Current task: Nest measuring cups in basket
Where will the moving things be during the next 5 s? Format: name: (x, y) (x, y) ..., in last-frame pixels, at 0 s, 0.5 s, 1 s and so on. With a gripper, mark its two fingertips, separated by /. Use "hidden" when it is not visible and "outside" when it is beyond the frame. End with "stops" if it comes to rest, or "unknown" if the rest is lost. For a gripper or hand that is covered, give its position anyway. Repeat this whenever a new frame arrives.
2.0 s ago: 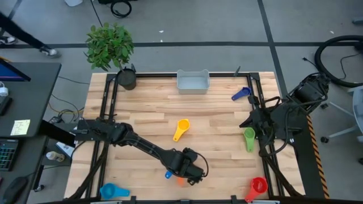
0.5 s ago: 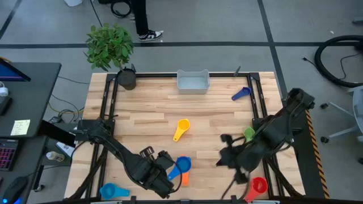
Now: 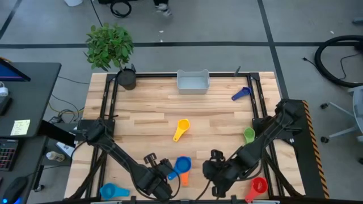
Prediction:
robot's left gripper: (163, 170)/(163, 170) (165, 168)/(165, 168) (167, 169)/(167, 169) (172, 173)/(172, 173) (172, 172)/(172, 172) (174, 174)/(174, 174) (176, 176)/(176, 176) (180, 175)/(180, 175) (181, 173)/(181, 173) (180, 174)/(180, 174) (175, 174)/(175, 174)
robot's right gripper: (206, 177)/(206, 177) (201, 183)/(201, 183) (194, 180)/(194, 180) (190, 179)/(190, 179) (193, 179)/(193, 179) (198, 172)/(198, 171) (195, 176)/(195, 176) (191, 177)/(191, 177) (189, 176)/(189, 176) stops

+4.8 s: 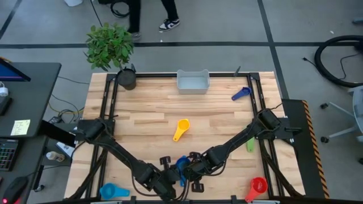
robot's left gripper: (178, 176)/(178, 176) (163, 170)/(163, 170) (144, 175)/(144, 175) (132, 183)/(131, 184) (122, 182)/(122, 183) (120, 182)/(120, 183) (122, 181)/(122, 182) (123, 181)/(123, 182) (125, 183)/(125, 184) stops
robot's right gripper: (189, 176)/(189, 176) (190, 174)/(190, 174) (186, 167)/(186, 167) (205, 170)/(205, 169) (218, 188)/(214, 181) (242, 188)/(239, 180) (253, 190)/(251, 182) (259, 183)/(258, 176) (262, 177)/(261, 173) (258, 182)/(258, 181) (257, 184)/(255, 177)

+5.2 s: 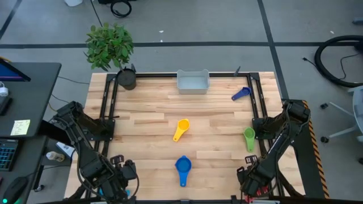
red measuring cup: (257, 188) (255, 187) (252, 185) (243, 182) (224, 168) (205, 161) (192, 164) (186, 166) (185, 167) (184, 167) (187, 165)
robot's left gripper: (127, 182)/(127, 183) (128, 184)/(128, 184) (128, 184)/(128, 184) (128, 184)/(128, 184) (130, 181)/(130, 182) (134, 179)/(134, 179) (137, 175)/(137, 176) stops
robot's right gripper: (258, 182)/(256, 176) (257, 179)/(256, 174) (252, 175)/(252, 175) (247, 177)/(247, 176) (221, 159)/(221, 158) (203, 150)/(203, 150) (184, 154)/(184, 154) (183, 158)/(183, 158) (177, 159)/(177, 159) (179, 161)/(179, 161) (182, 158)/(181, 158)

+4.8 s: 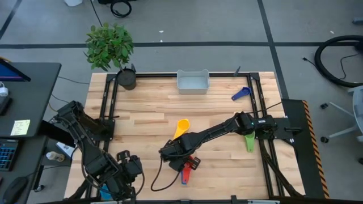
robot's left gripper: (136, 176)/(136, 177) (136, 176)/(136, 177) (136, 176)/(136, 177) (136, 176)/(136, 177) (128, 183)/(128, 183) (112, 192)/(113, 192) (112, 195)/(115, 198) (112, 198)/(115, 203) (108, 199)/outside (109, 197)/(112, 202) (110, 194)/(114, 199)
robot's right gripper: (181, 160)/(180, 160) (185, 156)/(184, 155) (188, 157)/(184, 154) (185, 152)/(181, 149) (190, 144)/(187, 139) (203, 140)/(201, 134) stops

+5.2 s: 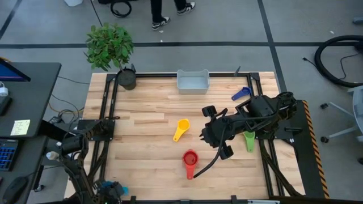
light blue measuring cup: (113, 189) (117, 184) (126, 179) (142, 169) (161, 157) (181, 150) (186, 152) (188, 155) (190, 159) stops
robot's left gripper: (110, 190)/(112, 194) (110, 189)/(110, 189) (123, 183)/(123, 184) (139, 172)/(138, 173) (155, 157)/(155, 157) (177, 150)/(177, 151) (187, 158)/(186, 159) (186, 162)/(186, 162) (189, 157)/(186, 161) (185, 145)/(182, 150) (171, 122)/(172, 129)
robot's right gripper: (201, 139)/(200, 136) (201, 139)/(200, 136) (200, 137)/(200, 137) (199, 130)/(199, 129) (211, 116)/(211, 116) (223, 106)/(223, 105) (230, 102)/(230, 101) (231, 102)/(231, 102) (231, 103)/(231, 102) stops

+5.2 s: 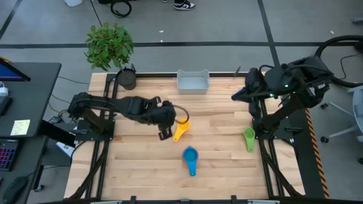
yellow measuring cup: (181, 129) (181, 129) (181, 129) (181, 129) (181, 129) (181, 129) (182, 129) (182, 129) (182, 129) (182, 129) (185, 142)
robot's left gripper: (168, 116)/(171, 122) (171, 104)/(175, 109) (177, 111)/(180, 115) (181, 116)/(183, 120) (183, 119)/(185, 123) (180, 119)/(182, 123) (181, 119)/(183, 123) (182, 121)/(182, 122) (180, 121)/(181, 121) (179, 119)/(180, 119) (183, 135)/(184, 135)
robot's right gripper: (231, 98)/(231, 98) (225, 91)/(225, 91) (225, 88)/(226, 88) (233, 84)/(233, 84) (236, 82)/(237, 82) (236, 83)/(236, 82) (236, 83)/(236, 82) (236, 82)/(236, 82) (236, 82)/(236, 82) (236, 82)/(236, 82) (238, 75)/(238, 74)

